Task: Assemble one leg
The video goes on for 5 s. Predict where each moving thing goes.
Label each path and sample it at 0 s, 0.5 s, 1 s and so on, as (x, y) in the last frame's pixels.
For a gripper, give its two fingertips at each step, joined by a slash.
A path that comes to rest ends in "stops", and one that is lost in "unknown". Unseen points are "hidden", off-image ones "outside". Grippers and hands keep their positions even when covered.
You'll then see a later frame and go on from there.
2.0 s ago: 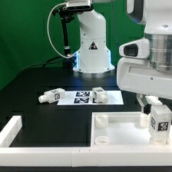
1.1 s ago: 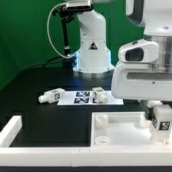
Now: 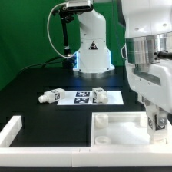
gripper: (154, 118)/(160, 123) (152, 117)/outside (145, 121)/outside (154, 121)/(169, 122) (154, 119)/(165, 123) (153, 120)/(159, 125) (148, 118)/outside (144, 124)/outside (152, 123)/(167, 124) (151, 122)/(159, 127) (150, 120)/(155, 129)

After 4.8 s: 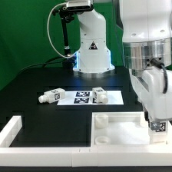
gripper: (151, 121)/(155, 127) (150, 121)/outside (146, 123)/outside (149, 125)/outside (154, 124)/(164, 129) (157, 124)/(162, 130) (150, 125)/outside (142, 126)/outside (151, 126)/(166, 125) (152, 124)/(165, 127) (157, 123)/(161, 129)

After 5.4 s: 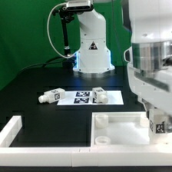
white table leg with markers: (159, 127) (159, 127) (157, 126) (156, 125) (157, 125) (158, 126) (159, 127) (159, 127) (159, 127) (154, 126) (150, 126)
white square tabletop: (131, 131) (131, 131) (131, 130) (130, 129) (131, 129) (131, 130) (131, 131) (131, 131) (131, 131) (128, 129) (125, 128)
gripper: (154, 119)/(170, 128) (155, 116)/outside (138, 125)/outside (148, 125)/(163, 125) (148, 124)/(161, 126) (148, 122)/(151, 127) (148, 119)/(162, 127) (145, 117)/outside (143, 121)/outside (148, 121)/(163, 122) (144, 120)/(158, 123)

